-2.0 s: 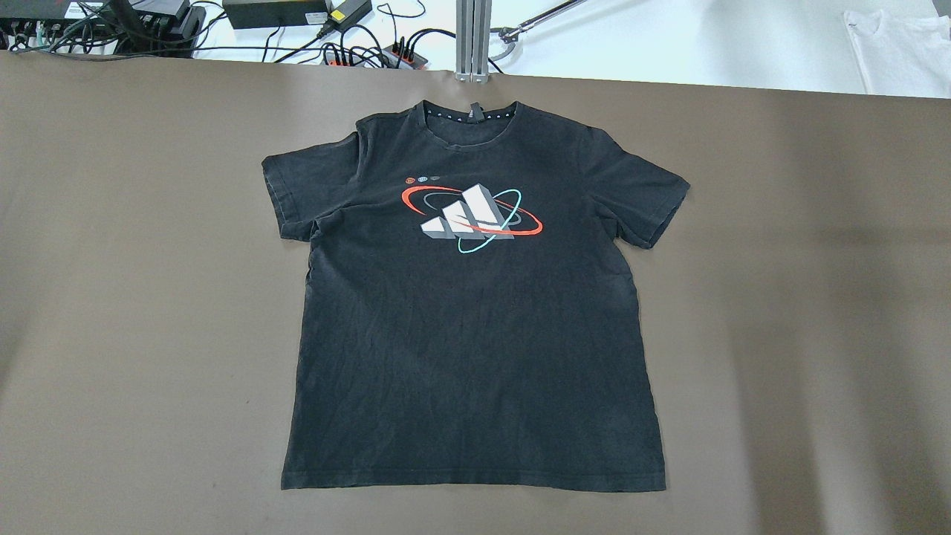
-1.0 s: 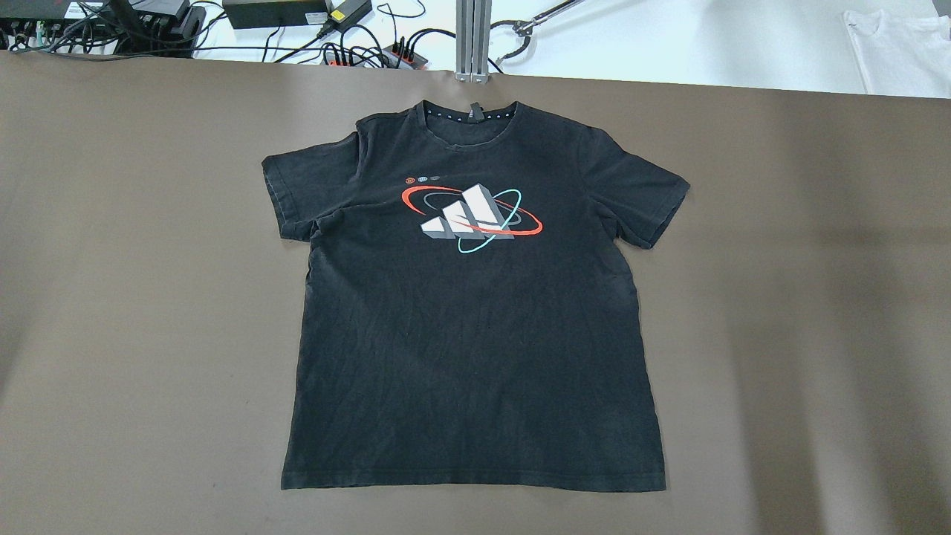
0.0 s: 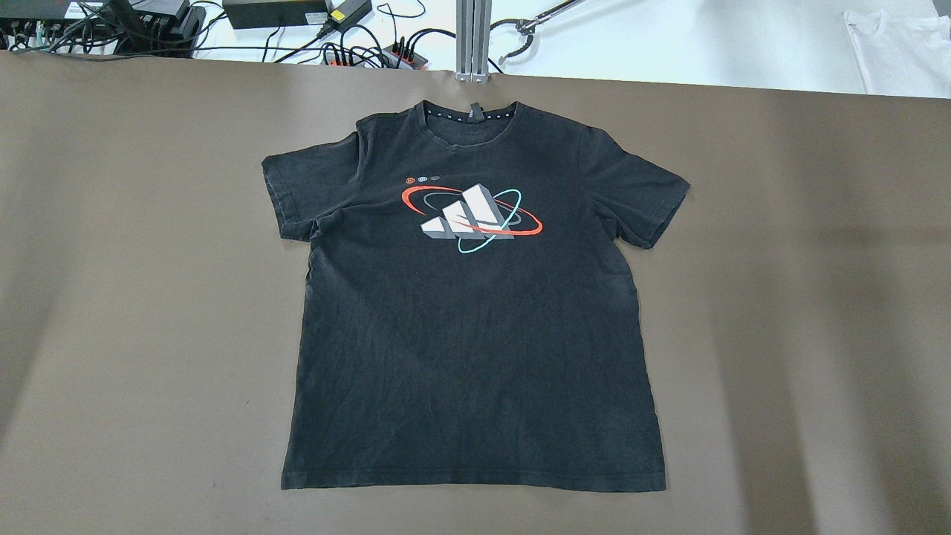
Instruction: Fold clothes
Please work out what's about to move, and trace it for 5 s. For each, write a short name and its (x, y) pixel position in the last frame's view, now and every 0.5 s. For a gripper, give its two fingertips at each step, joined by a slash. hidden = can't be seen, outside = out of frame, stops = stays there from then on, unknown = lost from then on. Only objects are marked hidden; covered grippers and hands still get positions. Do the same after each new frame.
robot's left gripper: outside outside (46, 109)/(98, 136) (178, 145)/(222, 166) (247, 165)/(288, 183) (250, 164)/(283, 178) (259, 167)/(275, 173) (274, 164)/(274, 164) (323, 157)/(324, 157) (402, 176)/(402, 176) (433, 183)/(433, 183)
robot's right gripper: outside outside (852, 197)/(908, 174) (758, 203)/(809, 189) (740, 210)/(790, 197) (732, 216)/(781, 202) (727, 220)/(776, 207) stops

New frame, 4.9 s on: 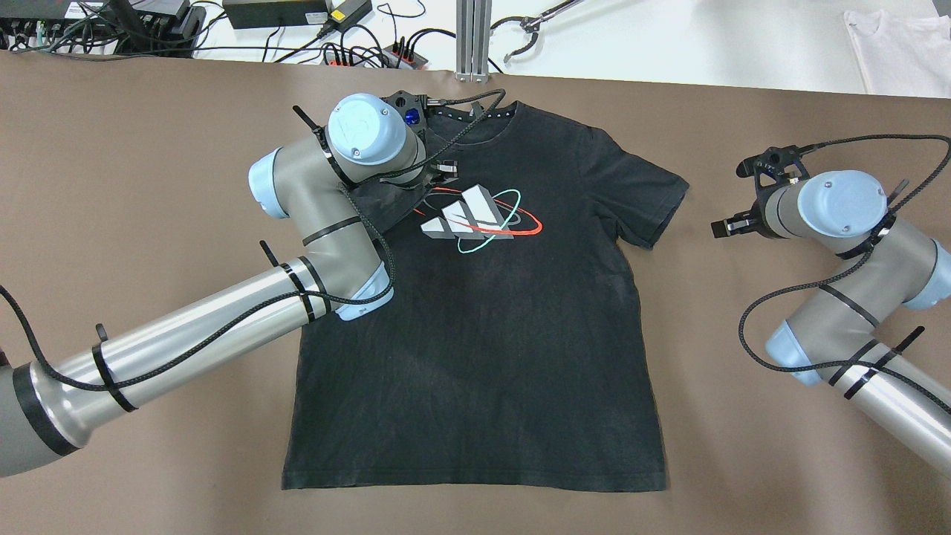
robot's left gripper: (431, 183)/(431, 183) (421, 181)/(442, 180) (409, 182)/(457, 179) (409, 185)/(458, 183) (408, 186)/(456, 184) (404, 195)/(452, 194) (404, 196)/(452, 195) (405, 190)/(453, 189) (383, 171)/(432, 172) (365, 161)/(413, 163) (364, 160)/(411, 163)
robot's right gripper: (725, 224)/(773, 211) (722, 224)/(770, 211) (682, 199)/(730, 193) (655, 193)/(696, 188) (666, 190)/(703, 183) (671, 186)/(693, 181) (680, 182)/(680, 181) (666, 167)/(666, 167) (618, 148)/(619, 148) (537, 157)/(537, 157) (520, 163)/(522, 164)

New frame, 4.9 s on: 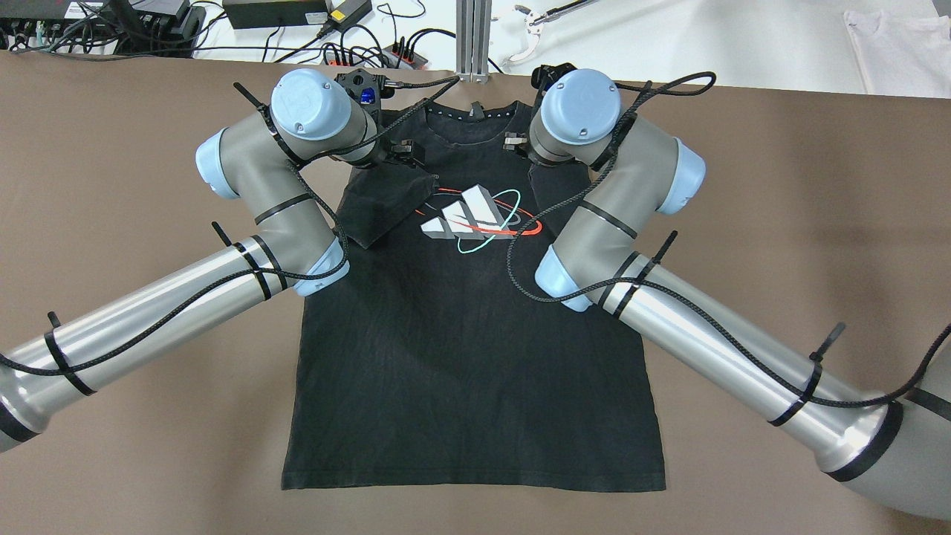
robot's left gripper: (364, 160)/(412, 163) (368, 157)/(416, 160) (366, 186)/(415, 183) (304, 275)/(354, 272) (264, 370)/(315, 365) (254, 462)/(307, 459) (262, 479)/(308, 478) (276, 478)/(310, 478) (277, 478)/(310, 478) (297, 475)/(298, 475) (297, 473)/(299, 473)
robot's right gripper: (521, 162)/(521, 162) (509, 164)/(537, 167) (533, 203)/(584, 206) (574, 289)/(627, 294) (625, 376)/(680, 382) (631, 439)/(687, 446) (628, 449)/(684, 456) (628, 449)/(684, 456) (628, 450)/(684, 456) (629, 450)/(684, 457) (635, 457)/(690, 463)

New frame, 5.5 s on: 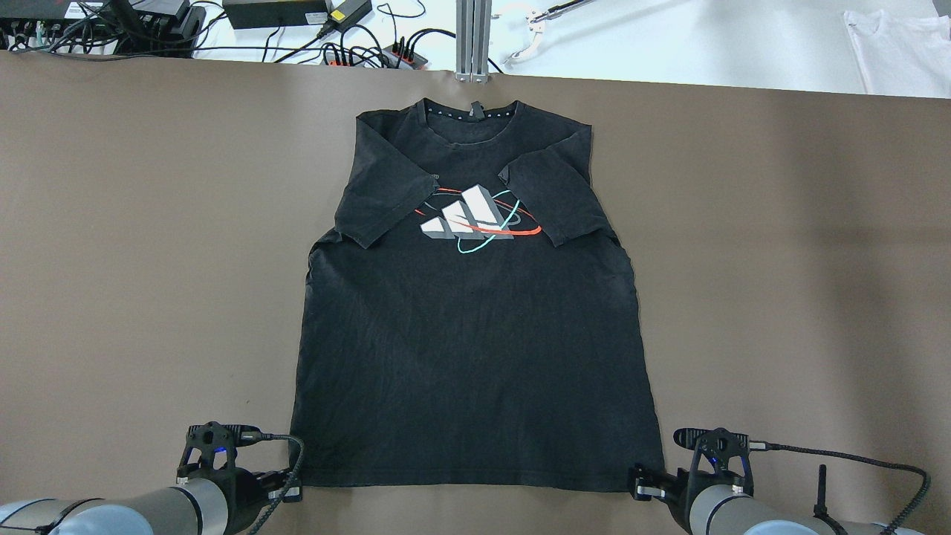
black T-shirt: (474, 309) (474, 309) (474, 309) (473, 308) (473, 291) (465, 336) (450, 383) (446, 403) (448, 393) (447, 382) (445, 372)
robot's left gripper: (296, 474)/(298, 474) (296, 474)/(298, 474) (301, 472)/(302, 472) (296, 439)/(297, 439) (297, 368)/(299, 368) (272, 402)/(274, 402) outside (211, 522)/(213, 522) (251, 372)/(253, 372) (257, 313)/(259, 313) (273, 274)/(275, 274)
robot's right gripper: (638, 469)/(684, 474) (655, 470)/(660, 471) (652, 469)/(653, 469) (643, 433)/(644, 434) (637, 378)/(638, 379) (657, 440)/(658, 440) outside outside (662, 427)/(663, 427) (659, 371)/(660, 371) (640, 332)/(641, 332)

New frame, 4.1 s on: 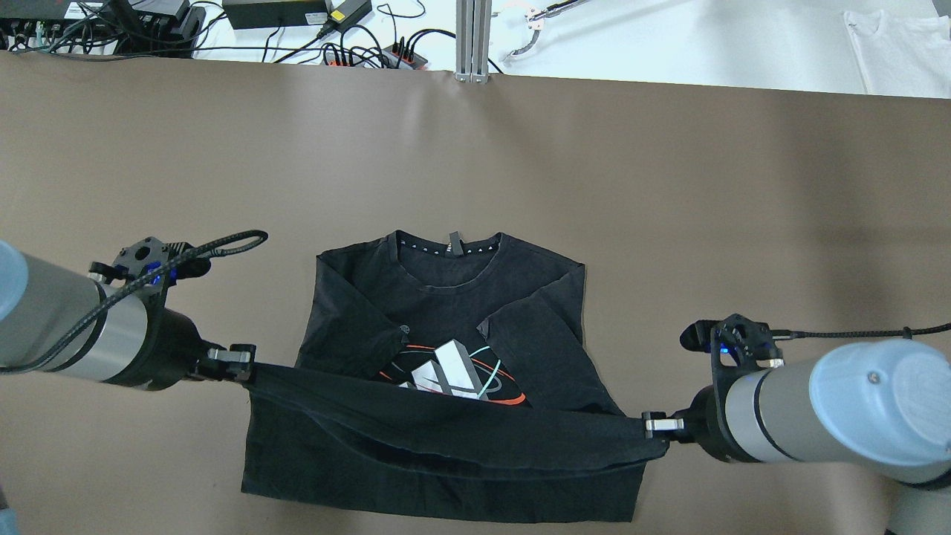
black T-shirt: (449, 391) (447, 381) (445, 371) (443, 361) (445, 353) (447, 346) stops
robot's left gripper: (250, 362)/(252, 362) (258, 309)/(260, 309) (277, 271)/(278, 271) (301, 262)/(302, 262) (299, 253)/(300, 253) (277, 250)/(307, 251) (242, 312)/(296, 321) (236, 377)/(286, 393) (250, 403)/(286, 416) (260, 409)/(284, 417) (267, 395)/(269, 396)
robot's right gripper: (665, 417)/(666, 417) (656, 366)/(657, 366) (638, 330)/(638, 330) (629, 312)/(629, 312) (640, 296)/(642, 296) (632, 283)/(658, 283) (615, 285)/(667, 287) stops

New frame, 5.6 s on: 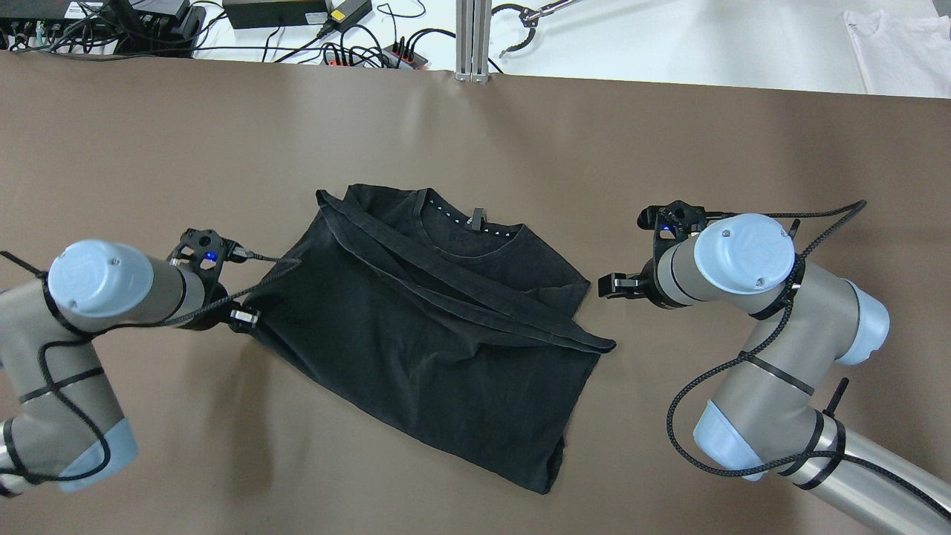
black T-shirt: (431, 327) (432, 294) (436, 266) (436, 262) (435, 262) (435, 262) (435, 262) (436, 263) (440, 276) (444, 289) (446, 293)
robot's left gripper: (251, 270)/(253, 271) (310, 166)/(311, 166) (344, 141)/(346, 142) (315, 109)/(345, 120) (294, 108)/(338, 124) (292, 111)/(336, 127) (289, 114)/(332, 129) stops
robot's right gripper: (611, 292)/(664, 292) (611, 292)/(664, 292) (609, 293)/(661, 293) (596, 290)/(648, 297) (558, 312)/(603, 335) (538, 328)/(574, 356) (540, 333)/(567, 355) (550, 342)/(550, 342) (543, 352)/(544, 352) (546, 395)/(546, 395) (543, 392)/(557, 398)

